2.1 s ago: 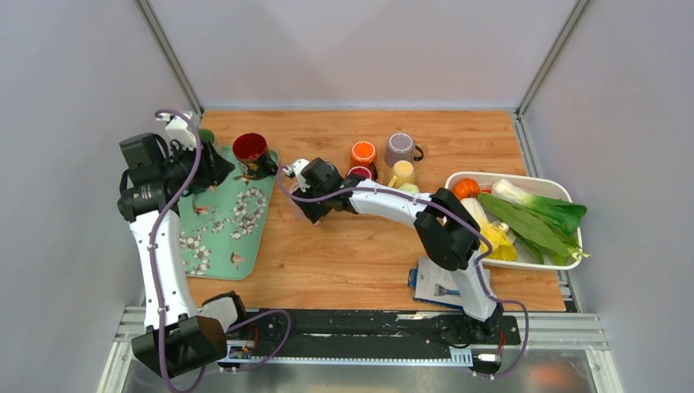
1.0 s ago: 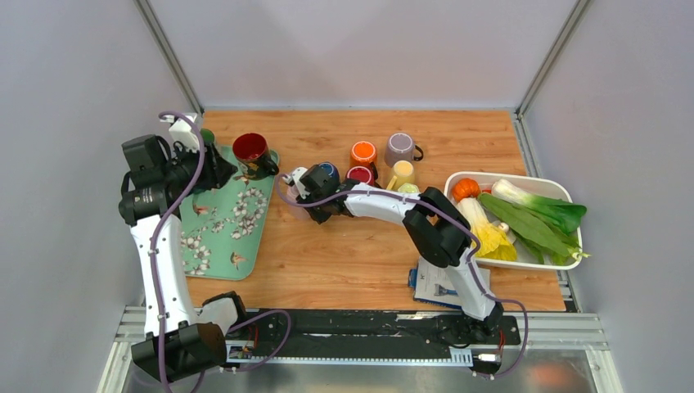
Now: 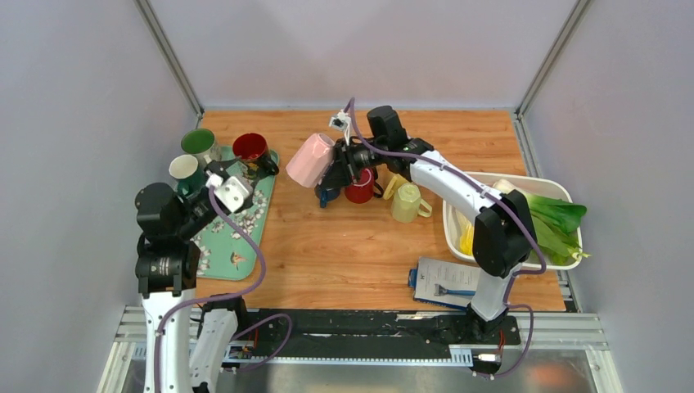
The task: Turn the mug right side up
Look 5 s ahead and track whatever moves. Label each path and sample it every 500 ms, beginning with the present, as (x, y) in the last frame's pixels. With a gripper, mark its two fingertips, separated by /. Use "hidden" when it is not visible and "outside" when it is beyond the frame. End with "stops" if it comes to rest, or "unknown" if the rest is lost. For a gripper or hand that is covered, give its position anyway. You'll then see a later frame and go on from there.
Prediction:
pink mug: (310, 161) (308, 160) (298, 188) (287, 219) (279, 248) (284, 240) (289, 238) (292, 238) (292, 235) (292, 232) (294, 228)
robot's left gripper: (243, 157)/(260, 176) (274, 167)/(282, 188) (296, 155)/(301, 163) (296, 164)/(296, 165) (286, 231)/(285, 233) (289, 226)/(288, 227) (293, 224)/(293, 225) (297, 218)/(295, 227) (285, 194)/(295, 215) (272, 219)/(289, 223) (291, 200)/(291, 200)
robot's right gripper: (320, 187)/(321, 185) (320, 187)/(320, 185) (321, 194)/(320, 193) (340, 189)/(340, 180) (372, 188)/(380, 176) (376, 189)/(385, 176) (376, 189)/(386, 176) (376, 190)/(386, 177) (377, 194)/(387, 181) (377, 193)/(388, 180) (381, 198)/(392, 185)

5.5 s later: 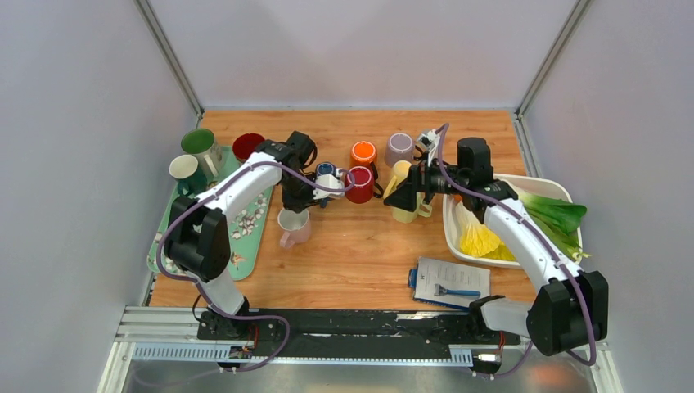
pink mug: (295, 225) (295, 225) (295, 225) (295, 225) (298, 222) (301, 217) (275, 182) hidden hidden hidden hidden
robot's left gripper: (299, 206)/(299, 212) (292, 186)/(305, 200) (279, 223)/(293, 235) (279, 226)/(294, 235) (281, 234)/(293, 240) (287, 234)/(290, 235) (247, 205)/(250, 206) (227, 194)/(231, 193) stops
robot's right gripper: (385, 200)/(397, 187) (390, 196)/(404, 185) (395, 199)/(412, 189) (396, 196)/(412, 185) (396, 193)/(413, 183) (396, 194)/(413, 185) (396, 195)/(413, 186) (396, 195)/(413, 186) (395, 187)/(412, 178) (390, 189)/(407, 180) (385, 191)/(402, 179)

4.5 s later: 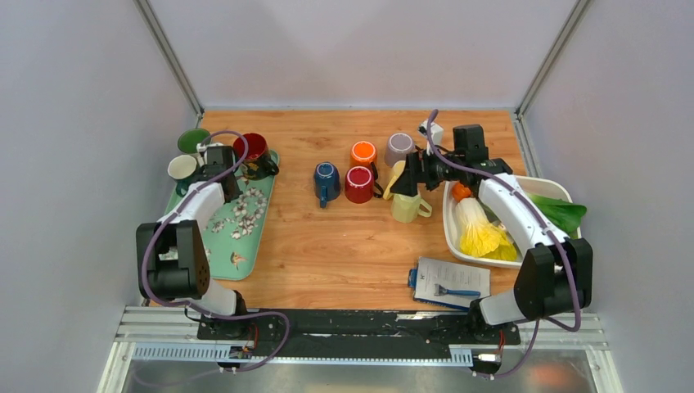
robot's left gripper: (223, 196)/(226, 195) (224, 192)/(227, 191) (228, 192)/(231, 191) (225, 194)/(227, 193) (225, 194)/(228, 192) (219, 184)/(228, 178) (209, 178)/(224, 169) (226, 156)/(243, 155) (270, 176)/(283, 185) (271, 179)/(284, 189) (272, 181)/(285, 190)
robot's right gripper: (391, 189)/(408, 180) (385, 191)/(402, 179) (385, 191)/(402, 180) (386, 192)/(402, 180) (386, 193)/(402, 182) (386, 194)/(402, 183) (386, 193)/(402, 180) (392, 176)/(409, 157) (418, 218)/(428, 194) (408, 230)/(413, 210) (404, 222)/(417, 209)

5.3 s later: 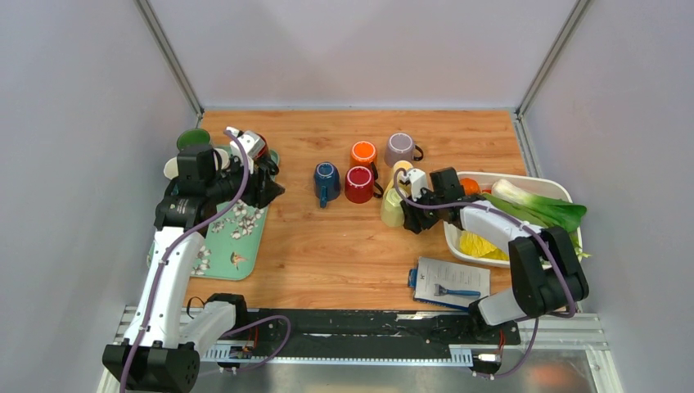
pale green mug: (396, 207) (392, 210) (369, 198) (363, 192) (367, 193) (349, 207) (322, 225) (296, 241) stops
robot's left gripper: (272, 180)/(284, 188) (270, 183)/(281, 191) (301, 187)/(309, 205) (327, 185)/(331, 202) (349, 192)/(350, 198) (339, 195)/(339, 195) (306, 238)/(306, 238) (309, 234)/(309, 234) (314, 237)/(310, 238) (325, 210)/(311, 226) (285, 226)/(300, 243)
robot's right gripper: (405, 226)/(414, 218) (407, 232)/(409, 230) (381, 222)/(381, 221) (374, 216)/(374, 216) (374, 221)/(374, 222) (390, 202)/(394, 197) (395, 204)/(406, 195) (399, 210)/(411, 201) (404, 214)/(417, 205) stops

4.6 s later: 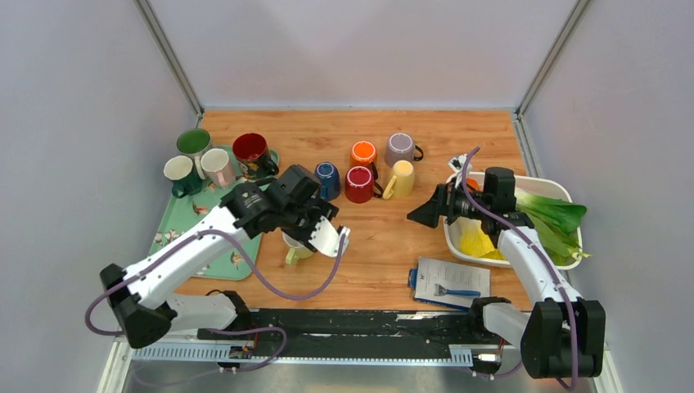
pale green mug: (299, 241) (300, 240) (300, 239) (300, 239) (303, 235) (288, 213) (265, 192) (249, 182) stops
robot's left gripper: (319, 206)/(309, 226) (285, 228)/(301, 242) (277, 256)/(296, 263) (283, 260)/(295, 264) (291, 259)/(294, 260) (290, 231)/(292, 232) (249, 217)/(252, 218) (244, 206)/(246, 206) (246, 203)/(249, 203) (235, 185)/(248, 186) (242, 169)/(256, 172)
robot's right gripper: (408, 215)/(421, 208) (407, 209)/(420, 204) (414, 207)/(428, 203) (414, 210)/(429, 207) (417, 209)/(432, 207) (421, 210)/(437, 208) (422, 210)/(437, 208) (423, 209)/(439, 207) (424, 208)/(440, 207) (425, 211)/(442, 210) (435, 178)/(457, 169)

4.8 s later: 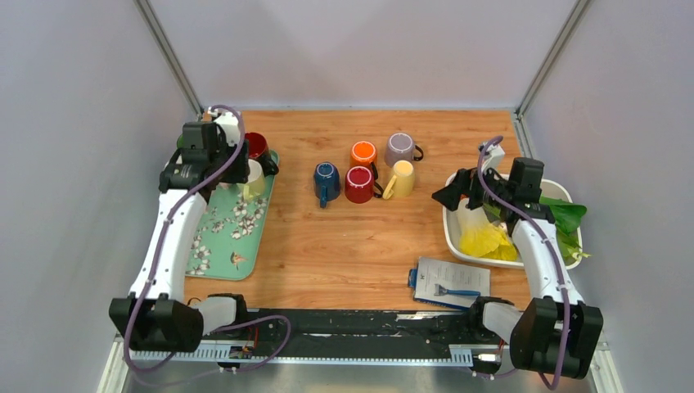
yellow mug: (401, 179) (400, 180) (399, 181) (404, 183) (410, 184) (410, 183) (410, 182) (409, 181) (410, 180) (402, 169) (380, 136)
robot's left gripper: (233, 169)/(248, 170) (267, 186)/(279, 191) (268, 191)/(279, 198) (268, 192)/(279, 199) (269, 189)/(279, 195) (271, 190)/(280, 195) (269, 190)/(278, 196) (269, 192)/(279, 197) (273, 187)/(282, 192) (282, 184)/(291, 190) (325, 160)/(332, 166)
robot's right gripper: (433, 194)/(454, 188) (408, 180)/(432, 168) (395, 175)/(424, 171) (395, 176)/(424, 175) (409, 188)/(438, 185) (402, 197)/(423, 192) (409, 196)/(422, 193) (411, 195)/(418, 194) (412, 198)/(416, 197) (410, 192)/(413, 191) (386, 159)/(387, 157)

